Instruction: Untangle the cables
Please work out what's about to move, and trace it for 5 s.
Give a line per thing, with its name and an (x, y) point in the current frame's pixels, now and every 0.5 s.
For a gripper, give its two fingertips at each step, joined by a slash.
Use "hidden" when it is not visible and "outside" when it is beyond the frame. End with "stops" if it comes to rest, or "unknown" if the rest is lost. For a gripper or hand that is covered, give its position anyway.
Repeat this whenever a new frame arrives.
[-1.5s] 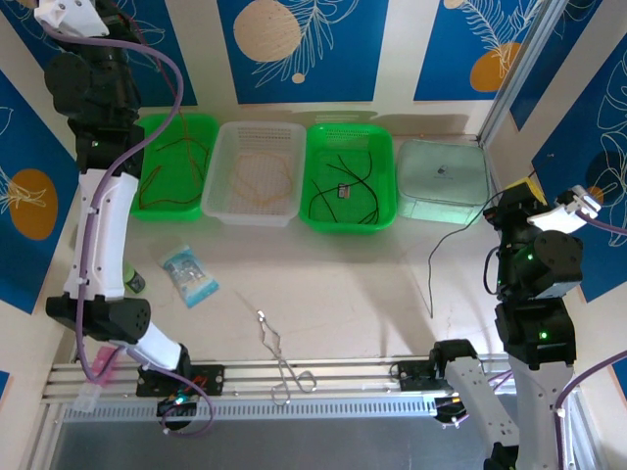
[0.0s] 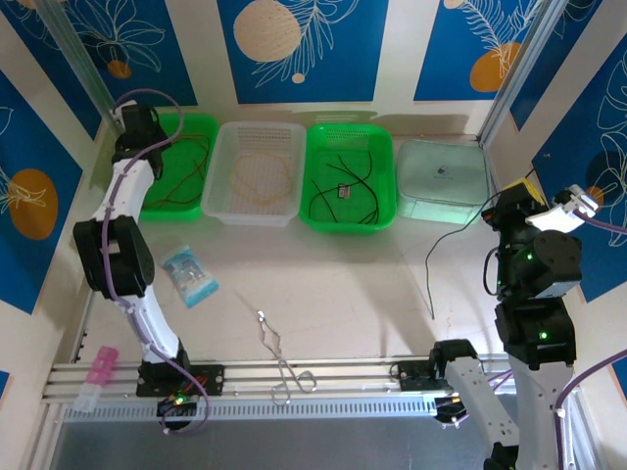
black cable: (460, 230) (464, 232) (466, 233) (470, 231) (482, 164) (424, 121) (371, 131) (340, 188) (336, 188) stops
robot's left gripper: (146, 138)/(146, 138) (168, 176)/(168, 176) (170, 192)/(179, 186) (145, 156)/(169, 141) (214, 170)/(241, 164) (256, 208)/(285, 209) (285, 217)/(314, 224) (283, 216)/(313, 223) (276, 216)/(307, 224) (261, 214)/(296, 223) (199, 203)/(239, 210)
robot's right gripper: (524, 181)/(524, 181) (527, 183)/(527, 183) (530, 184)/(530, 184) (532, 178)/(532, 178) (538, 108)/(539, 108) (476, 22)/(476, 22) (389, 62)/(390, 62) (357, 182)/(358, 182) (350, 189)/(356, 189) (344, 154)/(378, 155) (372, 219)/(407, 214)

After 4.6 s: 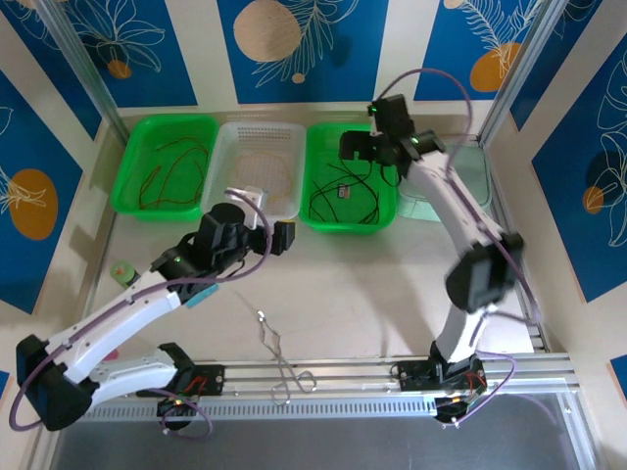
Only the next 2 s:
robot's left gripper: (254, 212)/(289, 222) (186, 206)/(225, 210) (179, 217)/(215, 222) (192, 228)/(225, 233) (189, 222)/(222, 225)
robot's right gripper: (350, 148)/(385, 149) (382, 231)/(417, 227) (412, 230)/(446, 234) (399, 220)/(431, 220) (399, 219)/(431, 218)

